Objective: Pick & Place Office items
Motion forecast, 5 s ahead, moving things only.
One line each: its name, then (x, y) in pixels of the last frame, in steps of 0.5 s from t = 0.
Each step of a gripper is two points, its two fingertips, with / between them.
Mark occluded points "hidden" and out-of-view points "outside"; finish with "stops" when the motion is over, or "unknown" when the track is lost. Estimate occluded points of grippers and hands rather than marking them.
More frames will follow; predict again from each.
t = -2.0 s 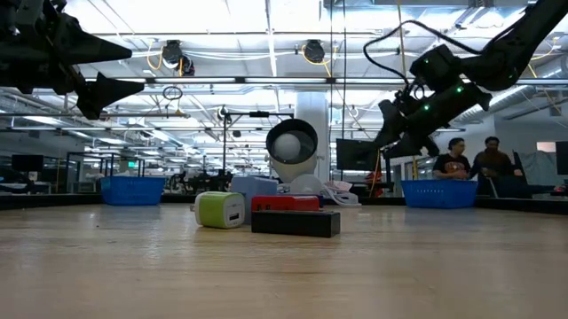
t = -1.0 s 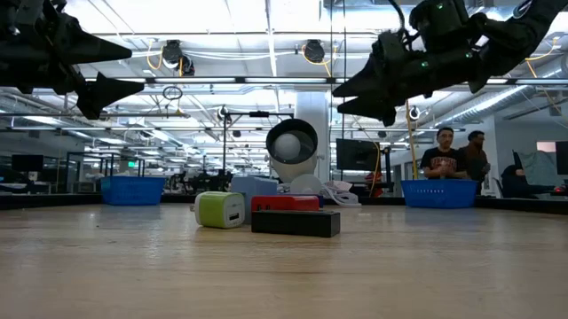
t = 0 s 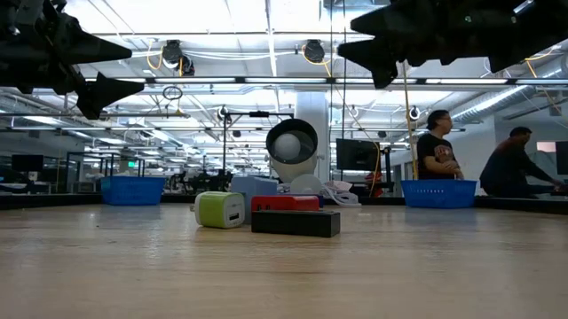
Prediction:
dark blue power bank: (302, 199) (302, 199) (302, 199) (302, 199) (302, 199) (302, 199) (302, 199) (300, 198) (299, 198) (304, 157) (307, 119)
robot's right gripper: (348, 28)/(338, 50) (349, 31)/(338, 49) (343, 112)/(334, 122) (339, 182)/(331, 180) (331, 183)/(323, 182) (332, 182)/(323, 183) (315, 193)/(308, 192) (317, 197)/(312, 197) (317, 197)/(313, 196) (317, 157)/(313, 159) (330, 111)/(325, 113)

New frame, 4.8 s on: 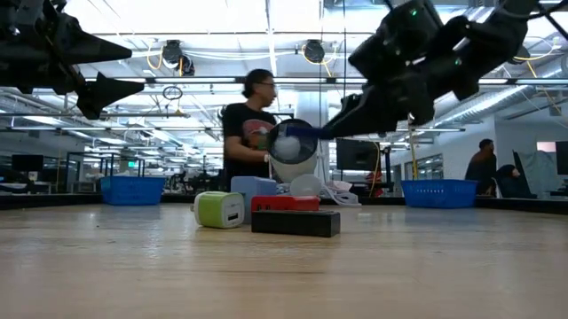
dark blue power bank: (307, 132) (308, 119) (308, 118) (307, 114) (306, 112) (305, 105) (301, 91) (303, 91) (300, 74) (272, 45) (219, 58)
robot's left gripper: (144, 87)/(132, 55) (145, 75)/(138, 34) (146, 121)/(155, 86) (180, 124)/(190, 86) (258, 97)/(275, 59) (287, 107)/(306, 70) (292, 106)/(309, 64) (298, 93)/(306, 70) (301, 84)/(304, 76) (271, 38)/(274, 32) (215, 50)/(217, 45)
robot's right gripper: (331, 129)/(325, 131) (331, 119)/(328, 116) (330, 119)/(328, 116) (329, 115)/(326, 112) (327, 111)/(324, 109) (325, 108)/(323, 106) (319, 92)/(318, 89) (321, 99)/(320, 95) (321, 99)/(320, 96) (347, 81)/(344, 84) (380, 62)/(373, 72)

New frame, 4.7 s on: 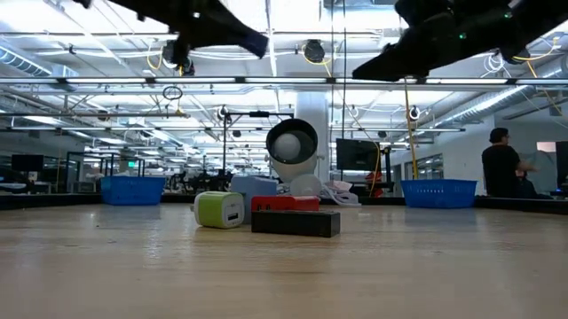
dark blue power bank: (248, 39) (199, 70) (160, 97) (143, 121) (134, 155) (124, 167) (124, 176) (125, 189) stops
robot's left gripper: (246, 40)/(249, 34) (197, 70)/(199, 66) (159, 94)/(163, 91) (142, 117)/(147, 114) (133, 154)/(139, 153) (124, 161)/(130, 160) (121, 161)/(132, 159) (122, 161)/(144, 158) (155, 161)/(174, 150) (148, 171)/(168, 162) (184, 140)/(196, 124)
robot's right gripper: (361, 70)/(355, 75) (400, 56)/(386, 72) (401, 71)/(390, 86) (400, 69)/(389, 83) (400, 69)/(389, 83) (400, 69)/(389, 83) (400, 69)/(389, 83) (400, 68)/(389, 83) (400, 69)/(389, 83) (400, 69)/(389, 83) (396, 73)/(385, 87)

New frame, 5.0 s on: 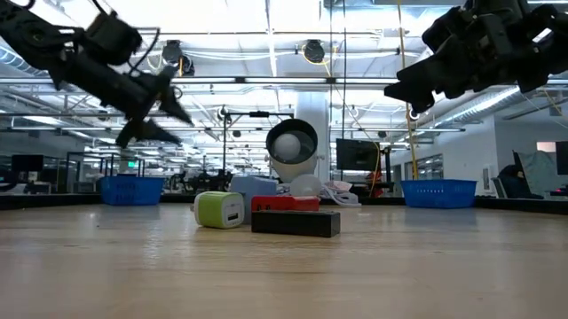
light blue charger block: (254, 198) (254, 198) (254, 198) (254, 198) (254, 198) (254, 198) (254, 198) (255, 197) (252, 158) (228, 115) (199, 87)
robot's left gripper: (184, 140)/(196, 124) (208, 75)/(209, 50) (211, 77)/(209, 42) (234, 128)/(241, 88) (251, 115)/(272, 84) (255, 167)/(286, 151) (238, 194)/(272, 184) (242, 196)/(266, 190) (241, 167)/(255, 162) (229, 81)/(237, 76) (194, 91)/(198, 81)
robot's right gripper: (396, 73)/(385, 87) (385, 76)/(371, 91) (379, 68)/(363, 85) (379, 67)/(363, 84) (380, 61)/(364, 78) (381, 65)/(365, 81) stops

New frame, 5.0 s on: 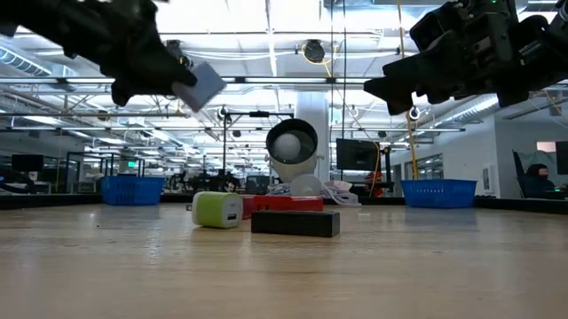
light blue charger block: (199, 87) (183, 73) (179, 57) (173, 80) (171, 108) (187, 106) (226, 83) (264, 60) (295, 44) (312, 37) (318, 41)
robot's left gripper: (194, 91)/(198, 81) (175, 74)/(172, 63) (181, 67)/(176, 56) (169, 90)/(167, 81) (168, 113)/(167, 104) (172, 107)/(170, 99) (211, 87)/(210, 79) (270, 72)/(270, 64) (283, 57)/(282, 47) (297, 53)/(297, 43) (312, 53)/(313, 42)
robot's right gripper: (380, 68)/(364, 84) (376, 61)/(361, 76) (365, 72)/(356, 87) (358, 87)/(355, 99) (357, 86)/(354, 98) (360, 72)/(353, 84) (359, 65)/(350, 80) (355, 61)/(348, 73) (351, 27)/(341, 48) (348, 30)/(341, 49) (332, 27)/(323, 49)

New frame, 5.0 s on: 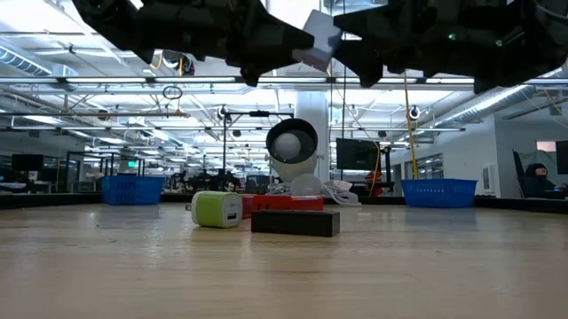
light blue charger block: (318, 41) (317, 47) (316, 46) (320, 44) (327, 49) (347, 86) (380, 136) (412, 157) (443, 173) (446, 182) (446, 192)
robot's left gripper: (312, 53)/(313, 42) (311, 58)/(311, 48) (311, 58)/(311, 47) (300, 54)/(300, 33) (214, 73)/(203, 57) (178, 73)/(161, 55) (162, 102)/(148, 85) (162, 105)/(150, 93) stops
robot's right gripper: (332, 27)/(323, 49) (325, 27)/(317, 48) (321, 40)/(317, 54) (322, 40)/(319, 49) (332, 41)/(328, 50) (350, 80)/(350, 84) (378, 132)/(384, 131) (409, 148)/(416, 146) (440, 162)/(448, 158) (442, 171)/(450, 167) (436, 170)/(450, 164)

